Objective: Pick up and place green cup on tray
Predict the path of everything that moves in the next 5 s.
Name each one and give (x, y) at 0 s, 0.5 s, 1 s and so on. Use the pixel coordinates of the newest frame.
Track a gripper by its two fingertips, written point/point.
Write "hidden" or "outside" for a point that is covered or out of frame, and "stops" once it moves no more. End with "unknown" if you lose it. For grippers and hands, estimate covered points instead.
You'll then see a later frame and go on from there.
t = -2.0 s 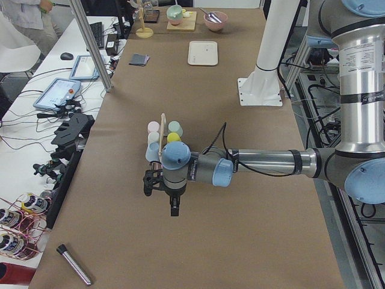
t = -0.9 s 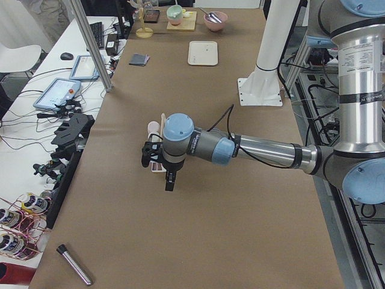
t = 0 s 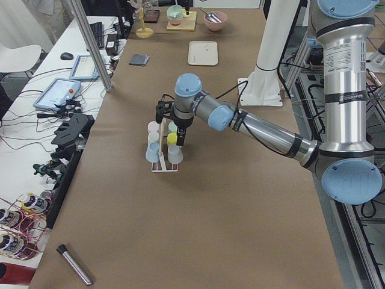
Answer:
robot's left gripper: (180, 145)/(182, 127) (179, 128)/(181, 113) (182, 124)/(184, 109) (191, 128)/(193, 114) (198, 134)/(202, 121) (199, 137)/(204, 125) (192, 135)/(201, 132) (187, 129)/(197, 139) (189, 132)/(198, 149) (192, 133)/(199, 151) (192, 137)/(199, 156)
robot's right gripper: (188, 15)/(189, 10) (189, 21)/(190, 15) (192, 27)/(193, 22) (195, 34)/(197, 29) (199, 37)/(200, 33) (201, 41)/(202, 36) (202, 43)/(203, 38) (203, 43)/(204, 39) stops

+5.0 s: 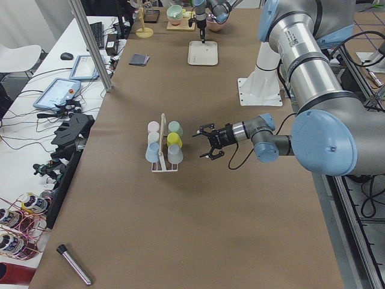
cream rectangular tray: (203, 53) (202, 53) (202, 53) (201, 54) (200, 56) (196, 55) (192, 53) (189, 60) (187, 68) (188, 75) (190, 82)
robot's left gripper: (193, 137)/(199, 156) (196, 133)/(200, 152) (199, 123)/(200, 140) (198, 119)/(199, 135) (195, 120)/(196, 135) (191, 119)/(192, 134) (186, 119)/(188, 135) (181, 120)/(183, 136) (177, 121)/(179, 136) stops
robot's right gripper: (204, 43)/(204, 42) (204, 43)/(204, 42) (204, 43)/(204, 42) (204, 43)/(204, 42) (203, 43)/(203, 42) (198, 43)/(198, 42) (195, 42)/(195, 41) (190, 46)/(190, 46) (188, 55)/(188, 55) (188, 63)/(188, 63) (191, 70)/(191, 69)

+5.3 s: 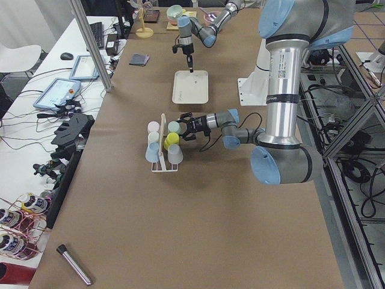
pale green cup: (174, 128) (174, 128) (174, 127) (175, 125) (175, 124) (176, 121) (177, 118) (180, 115) (183, 113) (186, 107) (187, 100)
robot's left gripper: (174, 123)/(176, 136) (174, 124)/(175, 136) (174, 122)/(175, 134) (174, 119)/(175, 131) (175, 117)/(176, 130) (176, 116)/(177, 128) (177, 112)/(178, 125) (178, 108)/(180, 122) (181, 108)/(185, 120) (185, 102)/(190, 110) (186, 101)/(193, 104)
robot's right gripper: (192, 73)/(192, 72) (192, 75)/(192, 75) (191, 76)/(192, 74) (188, 72)/(188, 68) (185, 59)/(186, 56) (181, 47)/(183, 44) (183, 36)/(184, 33) (190, 29)/(191, 25) (193, 22)/(193, 17) (193, 19)/(192, 13) (196, 15)/(195, 10)

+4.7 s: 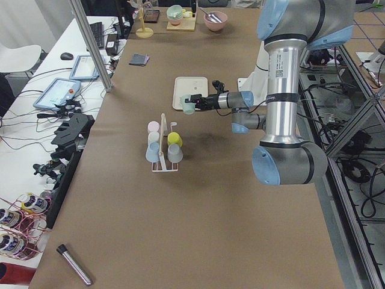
pale green cup: (188, 104) (185, 97) (183, 89) (181, 83) (182, 84) (182, 86) stops
robot's left gripper: (185, 101)/(191, 107) (186, 99)/(192, 100) (182, 87)/(188, 86) (179, 83)/(184, 81) (178, 84)/(183, 81) (180, 87)/(185, 85) (182, 88)/(187, 85) (182, 88)/(188, 85) (183, 86)/(188, 83) stops
robot's right gripper: (194, 17)/(193, 12) (197, 12)/(196, 6) (199, 8)/(198, 2) stops

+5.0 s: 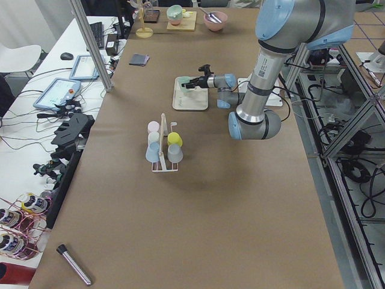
robot's left gripper: (183, 85)/(188, 82) (183, 86)/(188, 83) (183, 87)/(188, 84) (183, 87)/(188, 84) (183, 87)/(189, 83) (183, 88)/(189, 84) (183, 91)/(190, 86) (184, 85)/(191, 80) (185, 79)/(192, 74) (185, 82)/(193, 80) (187, 99)/(196, 103)

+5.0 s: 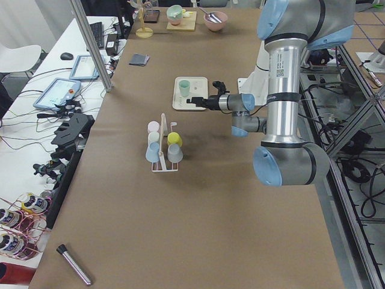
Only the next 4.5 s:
robot's left gripper: (187, 101)/(196, 105) (189, 123)/(198, 128) (190, 141)/(198, 149) (193, 166)/(202, 171) (195, 188)/(206, 180) (199, 204)/(209, 190) (204, 211)/(213, 194) (209, 218)/(217, 201) (215, 221)/(219, 203) (211, 222)/(214, 203)

